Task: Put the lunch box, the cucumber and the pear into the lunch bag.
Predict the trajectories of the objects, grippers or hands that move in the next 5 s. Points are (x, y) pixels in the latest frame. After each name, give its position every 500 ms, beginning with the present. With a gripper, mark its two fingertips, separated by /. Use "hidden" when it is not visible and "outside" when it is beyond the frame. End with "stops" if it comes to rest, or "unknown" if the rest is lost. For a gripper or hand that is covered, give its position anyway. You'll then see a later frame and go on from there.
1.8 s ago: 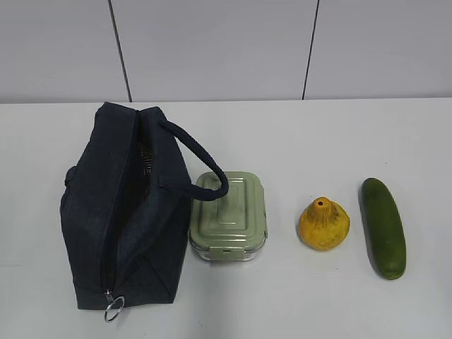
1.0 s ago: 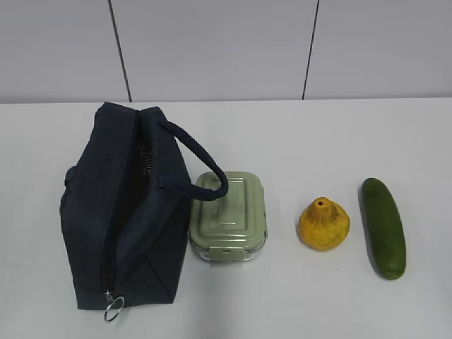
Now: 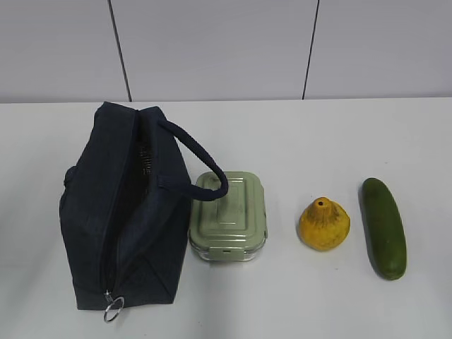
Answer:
dark blue lunch bag: (126, 208) (126, 208) (126, 208) (126, 208) (126, 208) (123, 203) (123, 202) (123, 201) stops
green cucumber: (384, 228) (384, 228) (384, 228) (384, 228) (384, 228) (384, 228) (384, 228) (384, 228) (384, 228) (383, 228) (370, 210)
robot's left gripper: outside (19, 104)/(44, 103) (57, 130)/(77, 127) (53, 164)/(74, 163) (68, 192)/(88, 192) (80, 189)/(82, 189) (81, 188)/(82, 188) (81, 186)/(82, 186) stops
robot's right gripper: outside outside (410, 178)/(432, 190) (422, 185)/(442, 198) (422, 184)/(443, 197) (416, 198)/(437, 209) (390, 230)/(418, 241) (379, 246)/(409, 255) (380, 242)/(410, 251) (378, 242)/(408, 252) (367, 257)/(387, 262)

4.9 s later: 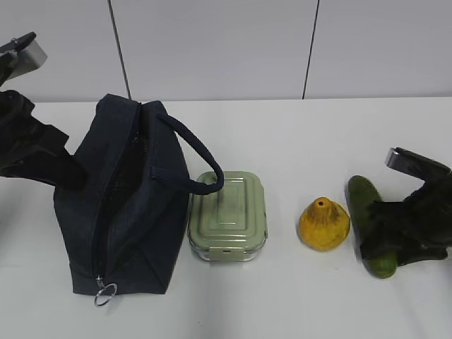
green cucumber: (371, 227) (364, 121) (198, 66) (126, 103) (138, 145) (162, 182) (150, 193) (138, 204) stops
robot's left gripper: (81, 183)/(83, 183) (81, 183)/(83, 183) (81, 183)/(83, 183) (82, 182)/(83, 182) (83, 179)/(84, 179) (85, 179)/(86, 178) (92, 184)/(93, 184) stops
robot's right gripper: (366, 257)/(388, 262) (369, 173)/(389, 177) (184, 111)/(205, 115) (98, 144)/(124, 148) (157, 212)/(179, 207) (160, 220)/(184, 214) (136, 218)/(173, 208) (172, 155)/(208, 140) (296, 160)/(326, 147) (315, 197)/(341, 185) (303, 216)/(328, 203)

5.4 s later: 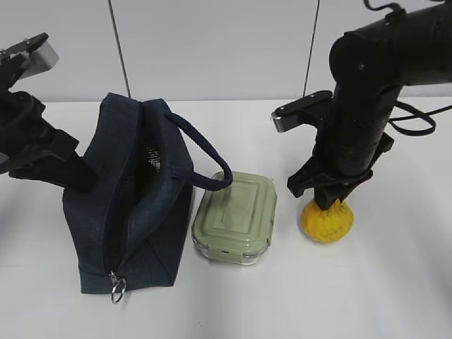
yellow pear: (327, 218) (231, 148) (160, 156) (113, 135) (125, 167) (136, 196) (133, 203) stops
robot's right gripper: (321, 202)/(330, 197) (234, 125)/(244, 119) (158, 136)/(169, 128) (111, 110)/(123, 101) (138, 184)/(146, 175) (120, 189)/(150, 157) (139, 130)/(174, 104) (258, 166)/(287, 165) (251, 182)/(276, 196) (255, 200)/(276, 219) (252, 206)/(272, 224)

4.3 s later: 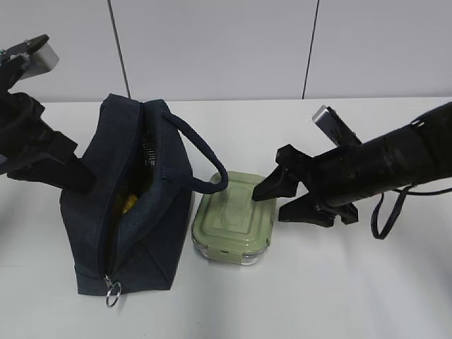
green-lidded lunch box: (234, 218) (234, 218) (234, 218) (234, 218) (234, 219) (232, 219) (244, 186) (264, 134) (266, 103) (208, 105) (157, 116)
robot's right gripper: (254, 196)/(276, 214) (253, 209)/(274, 227) (250, 202)/(270, 220) (248, 211)/(267, 229) (246, 213)/(262, 228) (246, 215)/(259, 226) (261, 166)/(274, 176) (273, 90)/(289, 98) (323, 106)/(339, 114) (204, 93)/(222, 101) (169, 116)/(188, 123)

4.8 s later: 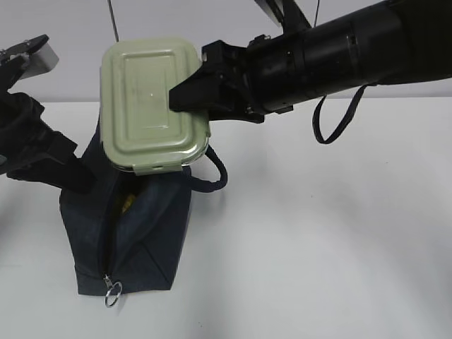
dark blue lunch bag: (128, 198) (132, 198) (137, 198) (139, 198) (134, 198) (131, 196) (131, 196) (131, 196) (143, 193) (182, 195) (205, 199)
green-lidded lunch box: (154, 106) (161, 127) (168, 149) (168, 170) (150, 173) (143, 180) (143, 180) (145, 182) (160, 184) (190, 189) (210, 193)
yellow pear: (133, 203) (130, 209) (126, 214) (127, 217) (125, 225) hidden hidden hidden hidden hidden hidden
robot's left gripper: (88, 186)/(89, 186) (88, 186)/(89, 186) (89, 185)/(90, 185) (91, 184)/(92, 184) (90, 185)/(91, 185) (91, 185)/(92, 185) (91, 185)/(92, 185) (91, 185)/(92, 185) (93, 177)/(94, 177) (146, 171)/(147, 171) (152, 172)/(163, 173)
robot's right gripper: (174, 100)/(193, 108) (167, 145)/(188, 148) (184, 146)/(205, 146) (171, 156)/(193, 155) (141, 158)/(174, 152) (170, 118)/(202, 110) (158, 139)/(187, 133) (163, 151)/(178, 148) (195, 150)/(195, 150) (254, 164)/(255, 164) (241, 161)/(279, 154)

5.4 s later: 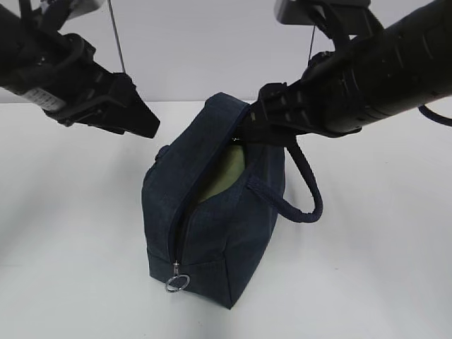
robot's left gripper: (134, 128)/(154, 129) (85, 144)/(107, 149) (82, 186)/(102, 195) (64, 200)/(84, 211) (63, 198)/(84, 208) (64, 198)/(84, 207) (64, 197)/(84, 206) stops
robot's right gripper: (248, 137)/(288, 129) (291, 184)/(330, 170) (294, 259)/(322, 234) (272, 292)/(295, 259) outside/(227, 318) (181, 334)/(204, 296) (172, 332)/(196, 296) (167, 317)/(192, 283) (176, 318)/(200, 285) (173, 309)/(198, 277) (161, 302)/(186, 271)

